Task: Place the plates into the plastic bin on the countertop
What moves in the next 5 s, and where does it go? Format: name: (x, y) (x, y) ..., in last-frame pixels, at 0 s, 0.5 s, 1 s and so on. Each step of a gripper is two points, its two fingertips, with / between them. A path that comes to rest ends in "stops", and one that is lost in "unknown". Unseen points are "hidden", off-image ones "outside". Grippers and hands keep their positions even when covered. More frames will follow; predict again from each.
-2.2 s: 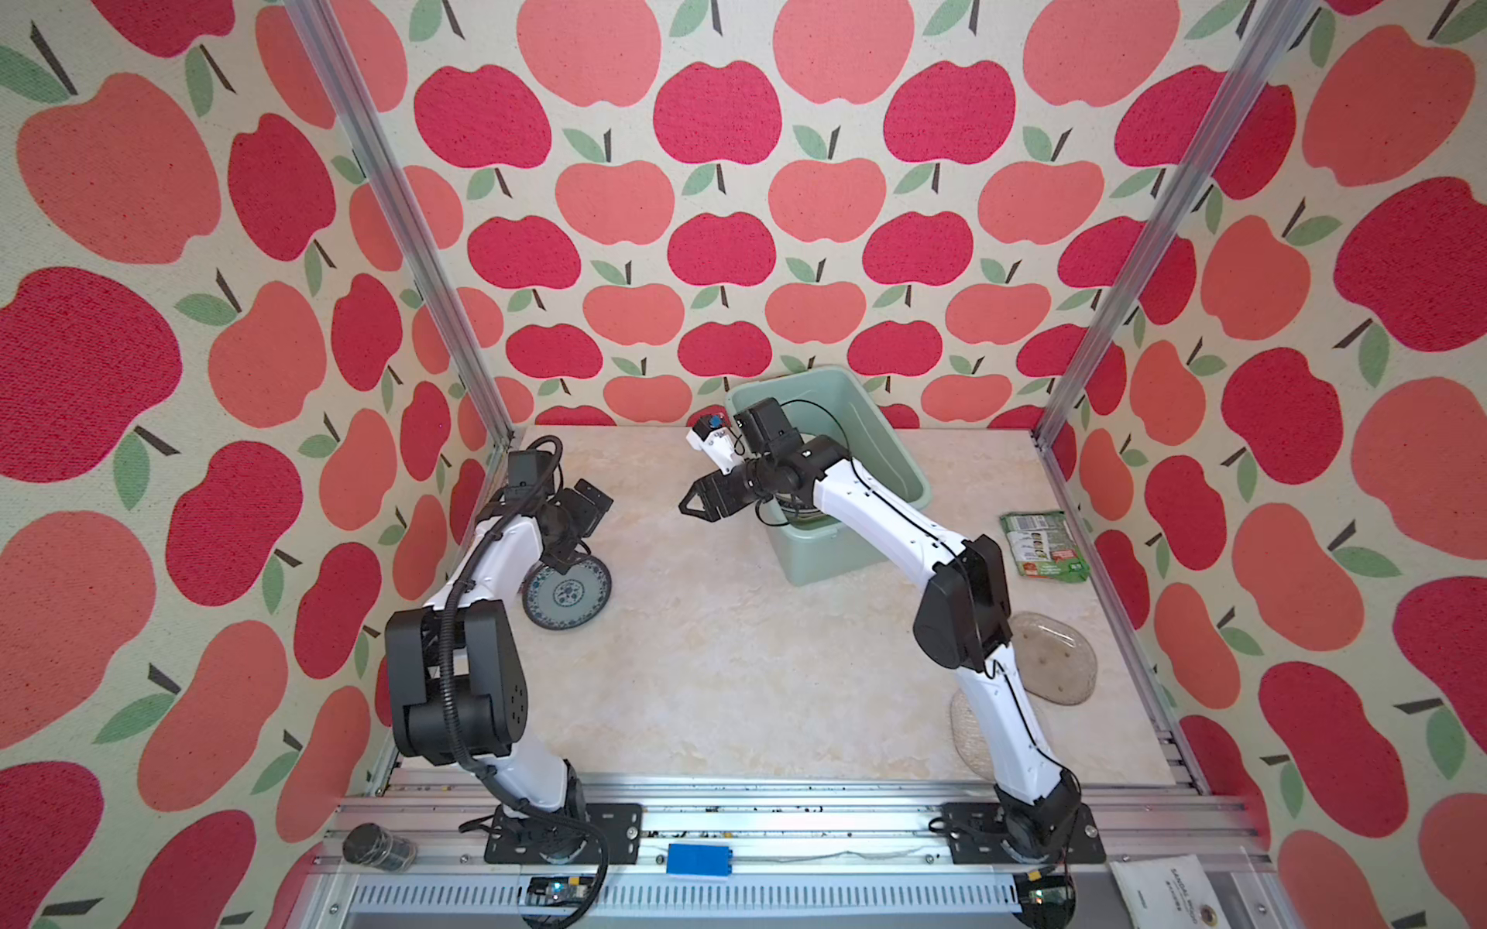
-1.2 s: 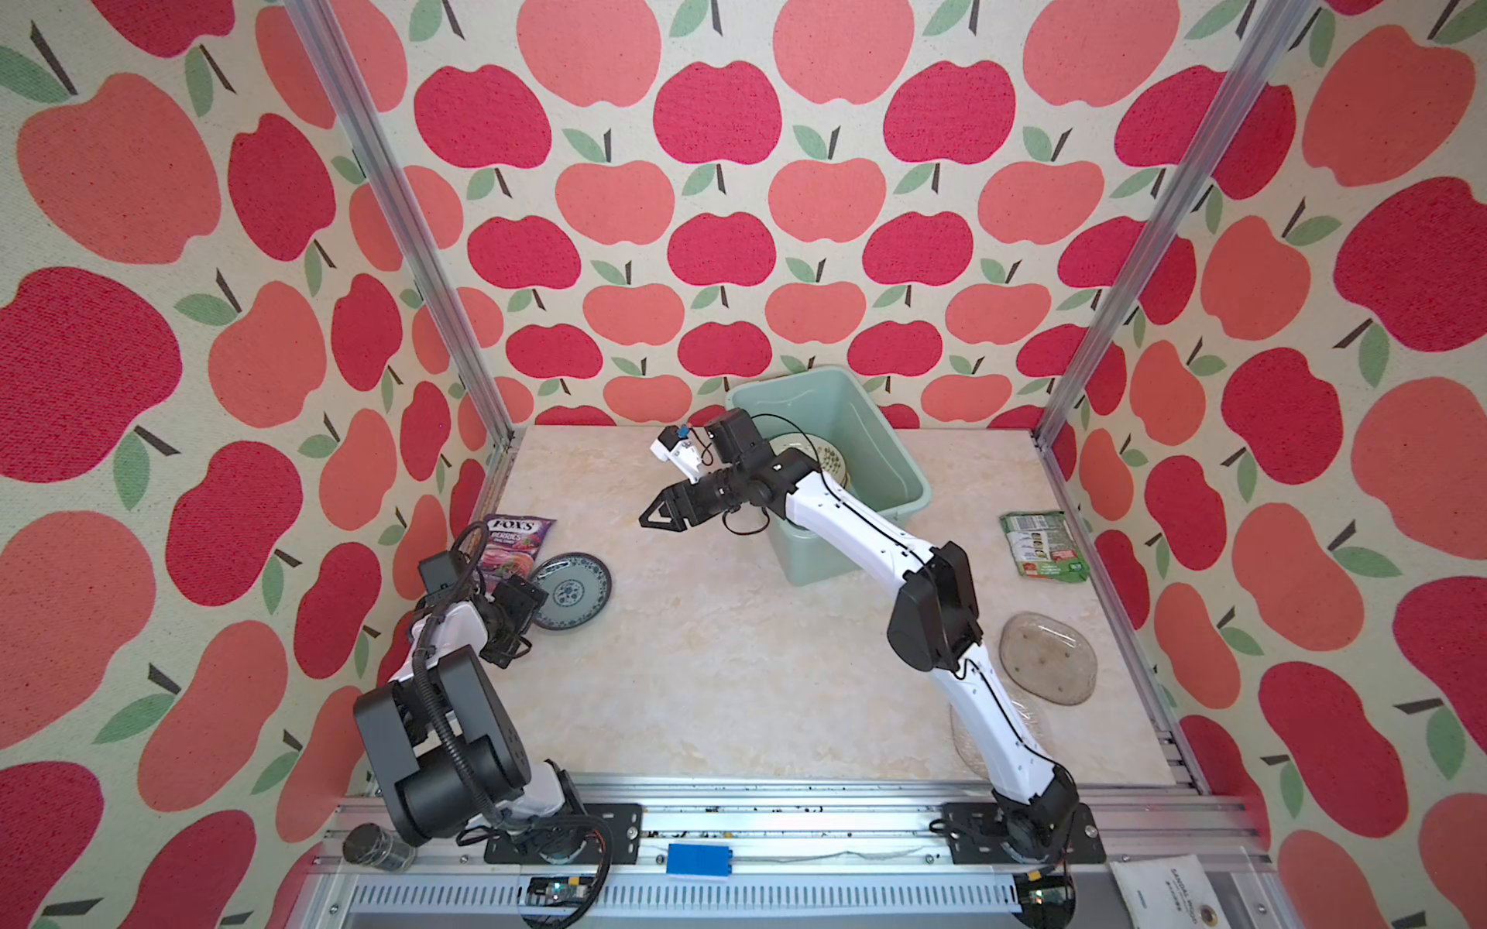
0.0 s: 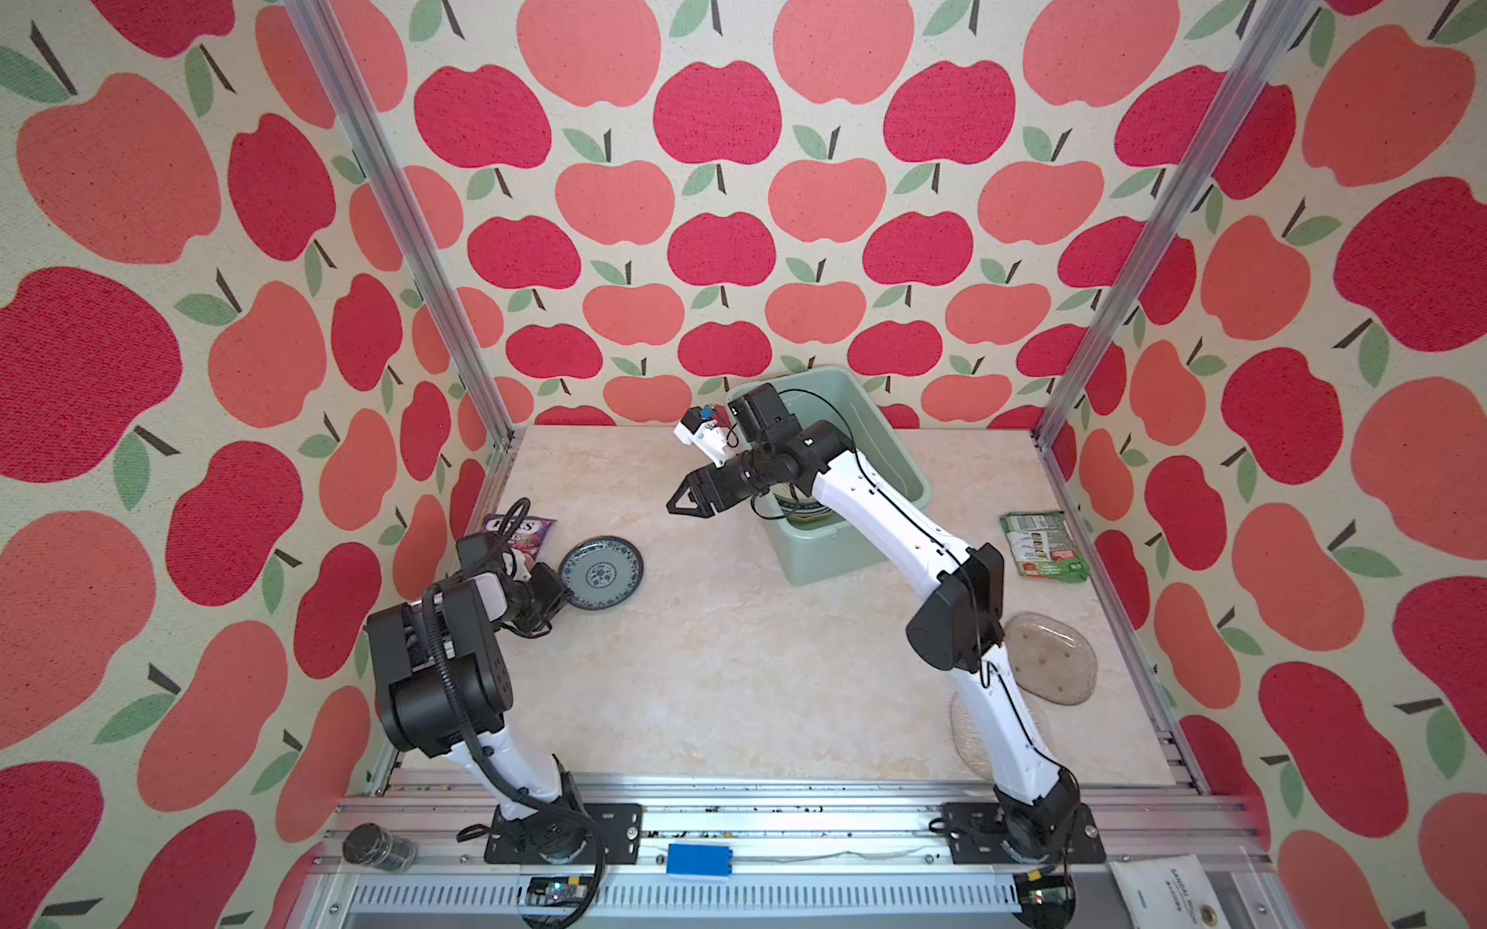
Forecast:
blue patterned plate: (599, 574) (616, 564) (620, 536) (639, 491) (660, 474) (672, 458) (688, 447) (713, 435) (744, 434) (777, 437) (804, 444)
robot's left gripper: (569, 599)/(572, 594) (584, 585)/(585, 583) (589, 559)/(590, 557) (609, 520)/(610, 517) (625, 493)/(626, 491) (632, 475)/(634, 473) (651, 471)/(652, 470) (652, 447)/(665, 429) (635, 398)/(671, 381) (699, 383)/(742, 399) (690, 408)/(735, 426)
robot's right gripper: (669, 508)/(690, 498) (679, 507)/(700, 498) (690, 497)/(713, 489) (687, 482)/(713, 475) (694, 458)/(719, 454) (688, 450)/(704, 449) (703, 451)/(708, 451) (724, 436)/(727, 436) (795, 394)/(798, 395) (841, 390)/(845, 393) (816, 443)/(818, 447)

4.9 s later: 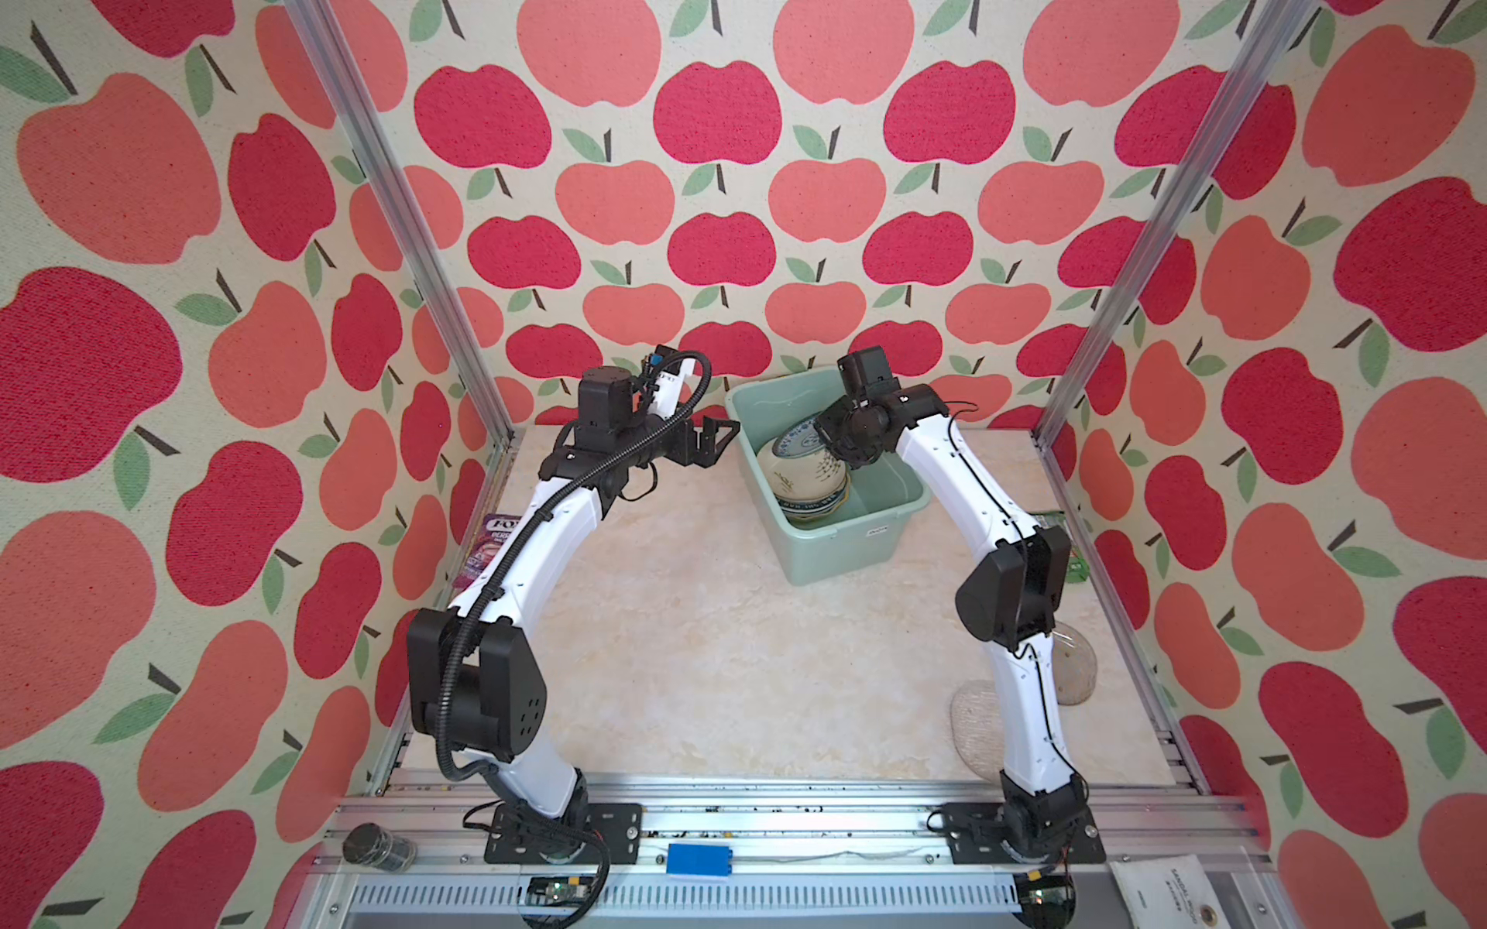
blue patterned plate: (804, 439) (804, 464) stops
robot's left gripper: (693, 409)/(738, 426) (680, 412)/(728, 430) (677, 406)/(726, 424) (681, 405)/(729, 420) (679, 400)/(727, 414) (674, 393)/(723, 406) (668, 400)/(718, 412) (654, 397)/(707, 411) (684, 412)/(735, 430) (765, 437)/(810, 465) (808, 450)/(841, 495)
robot's right gripper: (822, 439)/(825, 443) (818, 462)/(820, 466) (816, 464)/(818, 468) (812, 468)/(816, 475) (811, 467)/(819, 485) (807, 461)/(822, 493) (805, 452)/(831, 493) (827, 416)/(861, 457) (870, 422)/(913, 452) (1024, 535)/(1068, 572) (1062, 647)/(1103, 699)

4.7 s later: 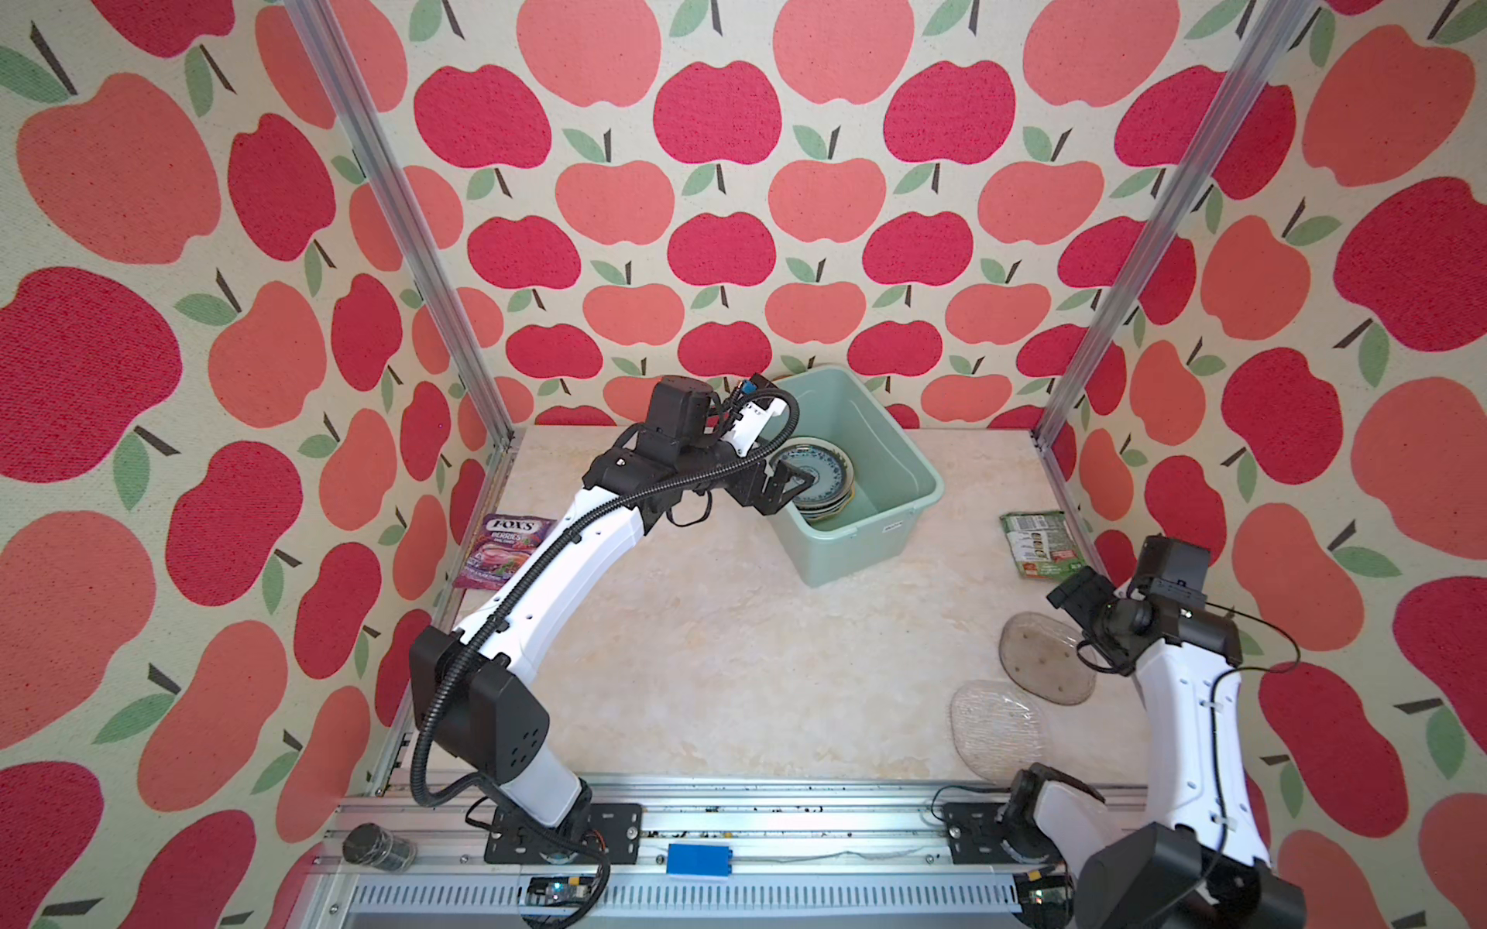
smoky glass plate: (1048, 657) (1048, 657) (1048, 657) (1043, 651) (1033, 634) (1037, 590) (1016, 500) (941, 431) (878, 406) (849, 397) (831, 389)
robot's left gripper: (772, 448)/(813, 481) (820, 458)/(852, 501) (820, 458)/(854, 499) (818, 459)/(854, 496) (823, 447)/(859, 485) (814, 438)/(853, 468) (789, 413)/(830, 433) (786, 408)/(819, 417) (802, 409)/(825, 412) (804, 412)/(820, 411) (796, 406)/(800, 406)
robot's right gripper: (1058, 594)/(1100, 639) (1064, 659)/(1106, 714) (1063, 666)/(1102, 716) (1058, 672)/(1083, 703) (1057, 668)/(1058, 670) (1069, 632)/(1070, 634) (1060, 532)/(1061, 533) (964, 453)/(965, 455) (910, 430)/(911, 431) (881, 427)/(882, 428) (865, 415)/(866, 416)

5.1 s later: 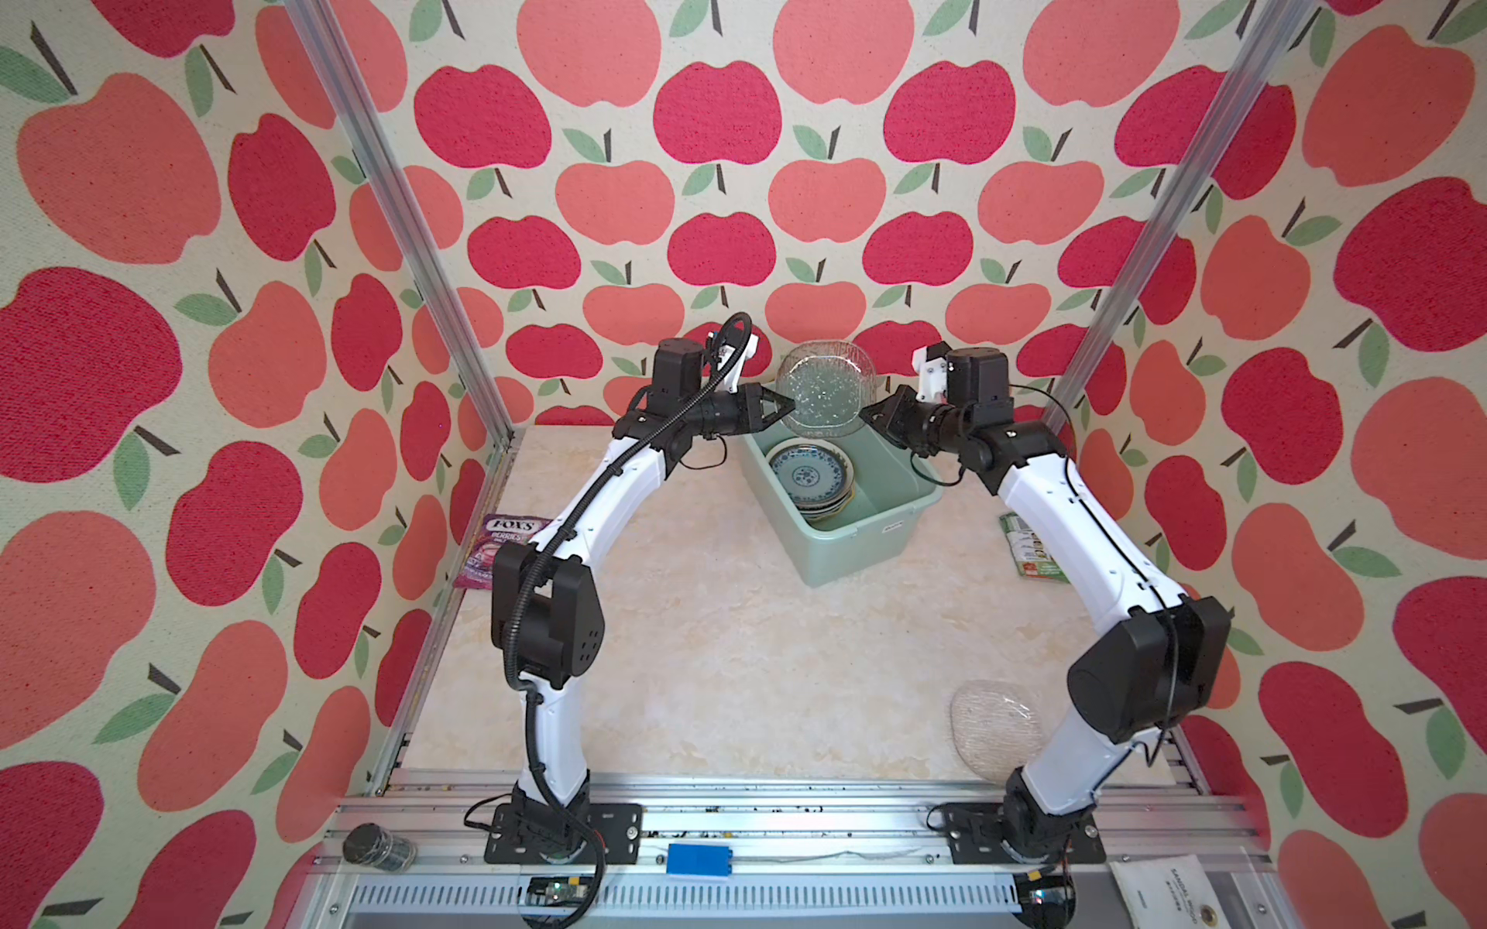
smoky glass plate: (827, 388) (792, 420) (811, 490) (807, 500) (804, 505) (806, 478) (817, 440) (818, 445) (808, 462) stops
robot's left gripper: (791, 405)/(795, 405) (762, 430)/(765, 429) (773, 481)/(775, 482) (772, 489)/(775, 491) (770, 494)/(772, 496) (751, 451)/(770, 459) (703, 393)/(749, 402) (676, 377)/(723, 383) (678, 368)/(723, 372) stops
robot's right gripper: (862, 413)/(863, 414) (852, 435)/(866, 436) (851, 455)/(866, 442) (837, 488)/(848, 478) (841, 486)/(842, 485) (844, 468)/(844, 468) (860, 427)/(861, 427) (860, 433)/(861, 433) (844, 450)/(845, 450) stops

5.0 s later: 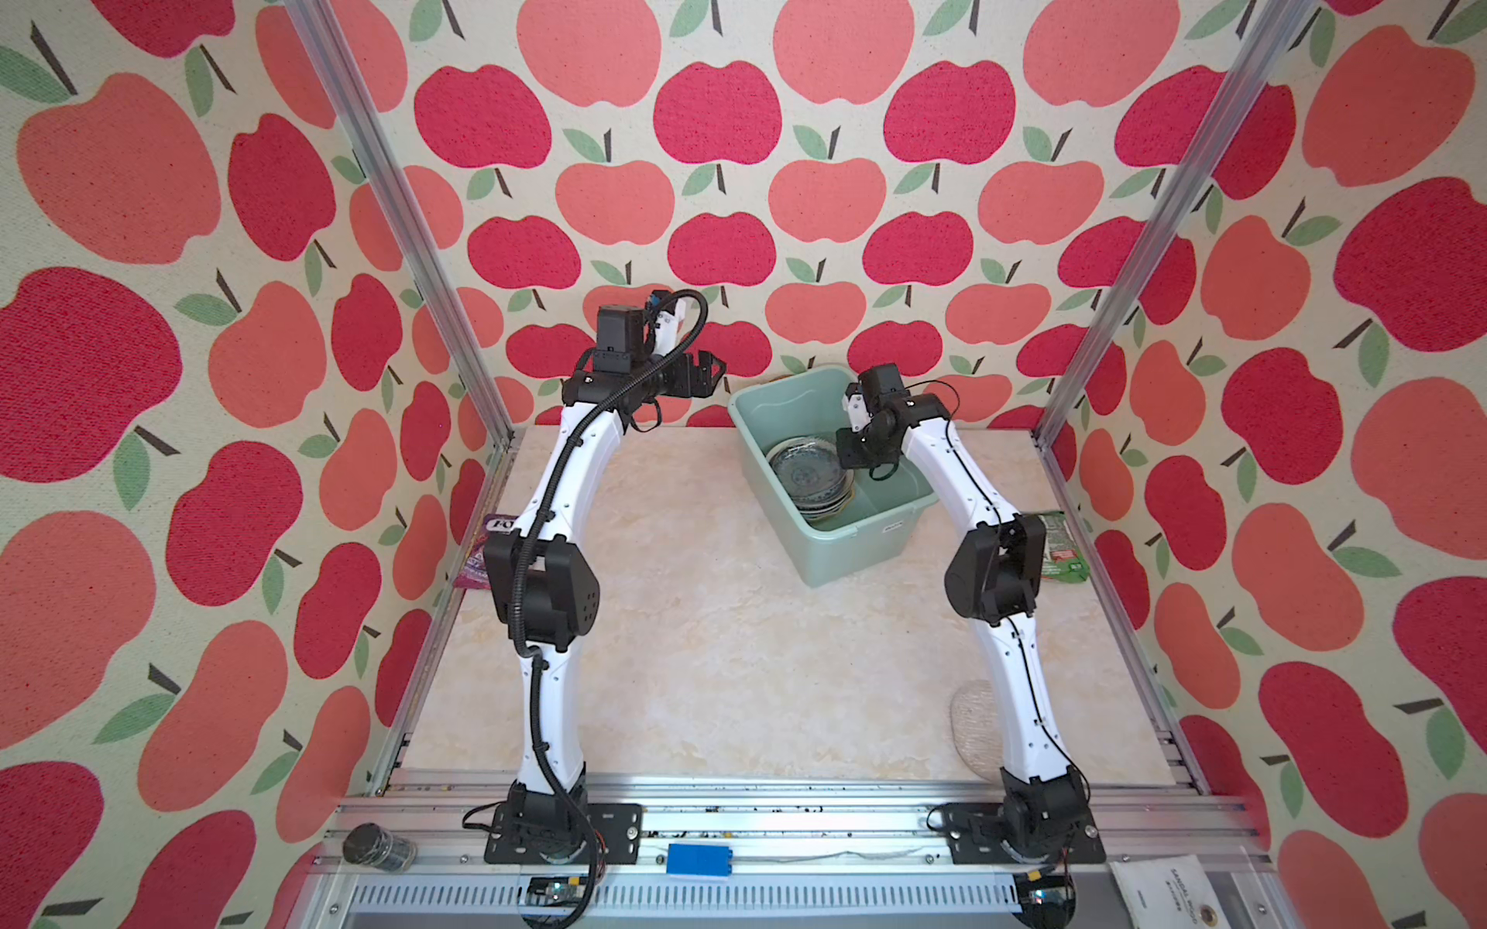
clear glass plate: (999, 729) (999, 729) (999, 729) (999, 729) (999, 729) (999, 729) (999, 729) (1000, 728) (1005, 720) (1011, 713) (1015, 606)
robot's left gripper: (680, 362)/(724, 366) (680, 357)/(724, 362) (687, 368)/(731, 373) (742, 421)/(786, 442) (719, 477)/(762, 507) (720, 500)/(760, 535) (735, 523)/(771, 562) (751, 520)/(786, 557) (759, 511)/(791, 545) (772, 488)/(804, 523) (780, 425)/(813, 453)
robot's right gripper: (842, 460)/(846, 460) (842, 461)/(852, 461) (832, 436)/(852, 436) (876, 447)/(898, 446) (941, 571)/(970, 580) (966, 655)/(995, 677) (977, 679)/(1005, 703) (972, 682)/(993, 703) (979, 705)/(980, 707) (978, 675)/(979, 675) (985, 568)/(985, 569)

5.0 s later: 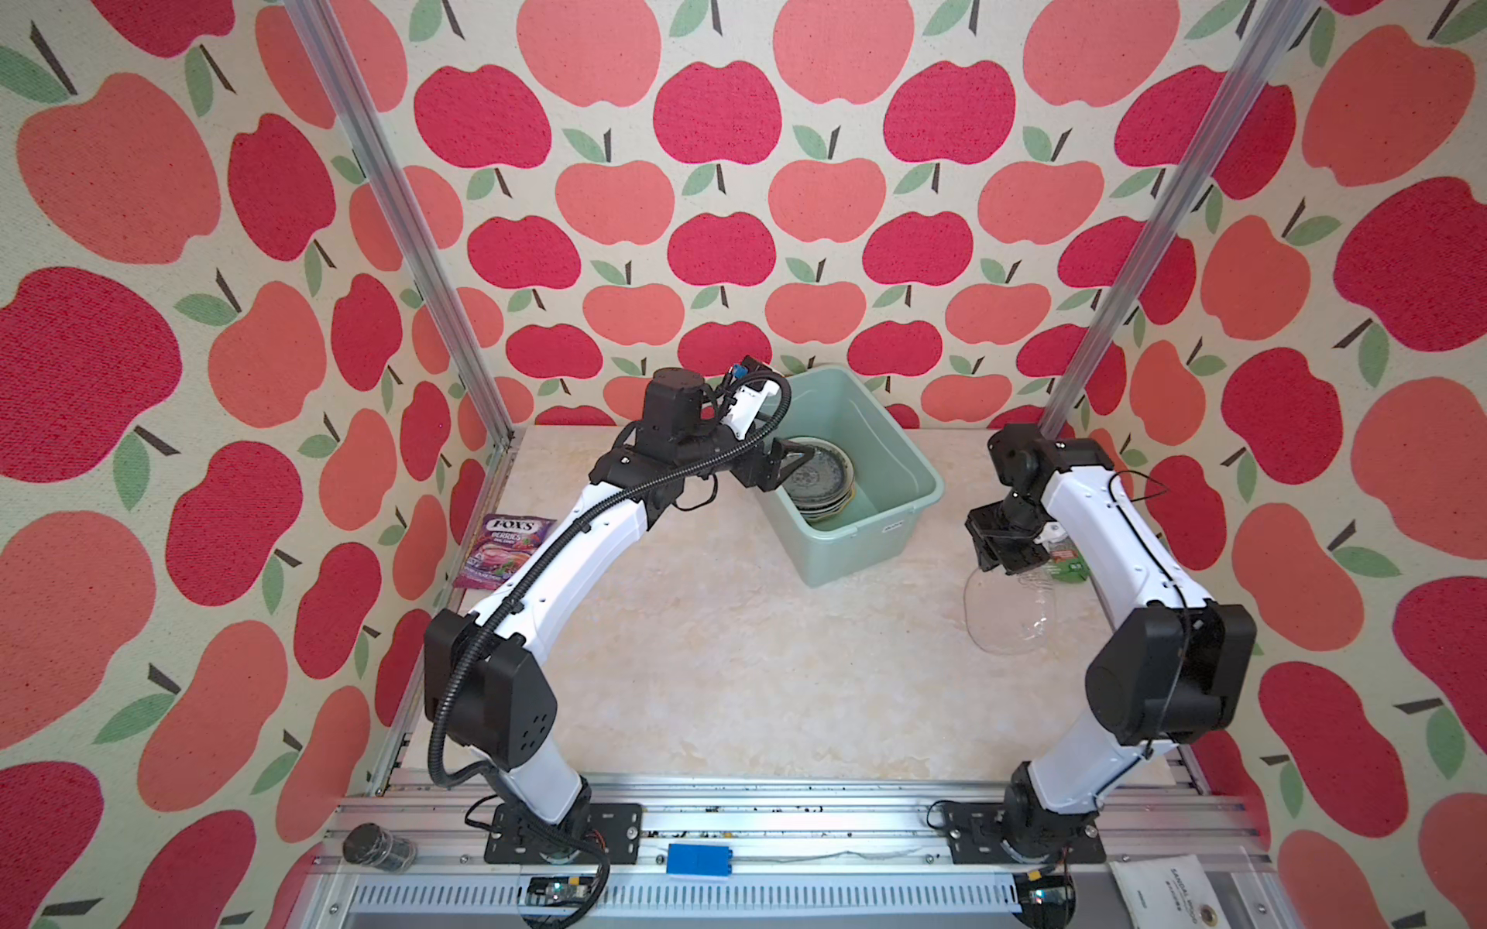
clear glass plate: (1015, 606) (994, 537) (971, 507) (948, 480) (935, 470) (930, 467) (919, 443) (858, 422) (827, 424) (822, 435) (820, 437)
robot's left gripper: (780, 425)/(813, 453) (838, 413)/(864, 442) (872, 439)/(893, 465) (902, 461)/(919, 480) (911, 463)/(923, 474) (915, 457)/(919, 461) (889, 435)/(892, 437) (825, 401)/(828, 402) (787, 419)/(790, 419) (788, 427)/(791, 426) (792, 432)/(794, 431)
robot's right gripper: (985, 568)/(985, 569) (974, 494)/(974, 495) (961, 451)/(961, 452) (951, 435)/(951, 436) (948, 432)/(948, 433) (946, 432)/(946, 433) (953, 406)/(956, 433) (956, 400)/(968, 413) (901, 423)/(910, 431) (867, 440)/(869, 442) (861, 433)/(866, 437)

